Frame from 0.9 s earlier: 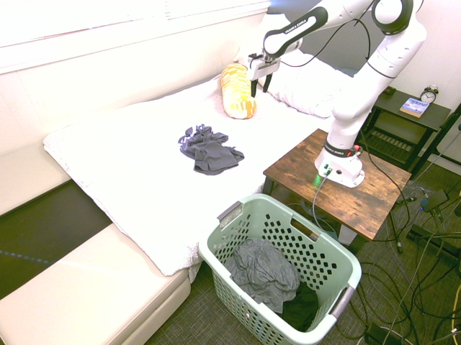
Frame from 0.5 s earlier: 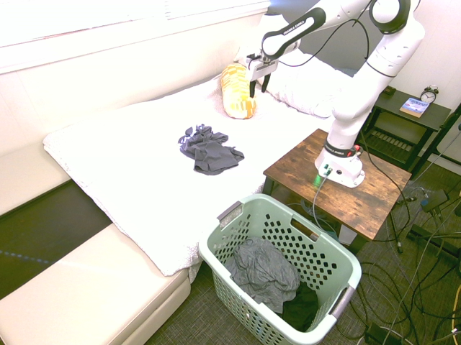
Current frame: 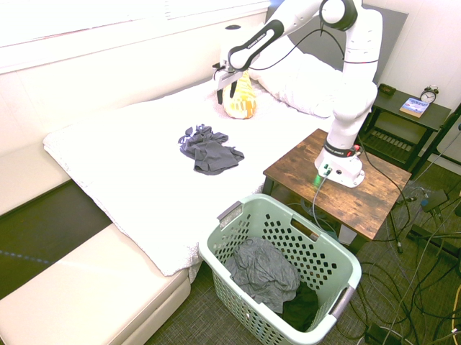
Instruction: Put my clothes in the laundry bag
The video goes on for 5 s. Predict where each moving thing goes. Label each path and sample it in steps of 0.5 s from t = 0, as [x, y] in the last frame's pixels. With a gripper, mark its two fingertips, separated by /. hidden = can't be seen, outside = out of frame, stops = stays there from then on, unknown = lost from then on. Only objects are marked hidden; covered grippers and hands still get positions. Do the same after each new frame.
dark gray garment: [210, 151] [210, 151] [210, 151] [210, 151] [210, 151] [210, 150] [207, 150] [187, 144] [180, 156] [220, 187] [262, 213]
robot gripper: [220, 103]/[231, 98] [206, 130]/[217, 125] [202, 148]/[213, 142] [201, 154]/[209, 149] [202, 152]/[204, 150] [201, 150]/[203, 148] [198, 142]/[200, 140] [180, 130]/[182, 128] [175, 143]/[176, 140] [235, 177]/[234, 174] [290, 205]/[287, 199]

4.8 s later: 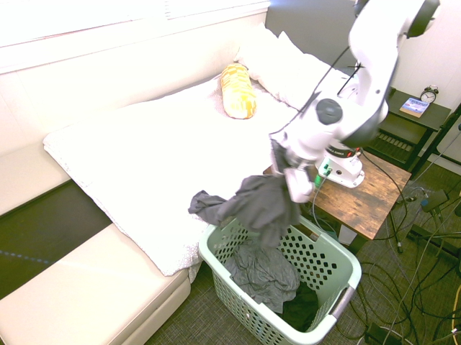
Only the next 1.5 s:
dark gray garment: [254, 208] [276, 220] [280, 258] [276, 282]
robot gripper: [284, 201]/[282, 198] [300, 211]/[294, 200] [301, 217]/[295, 200] [262, 184]/[262, 167]

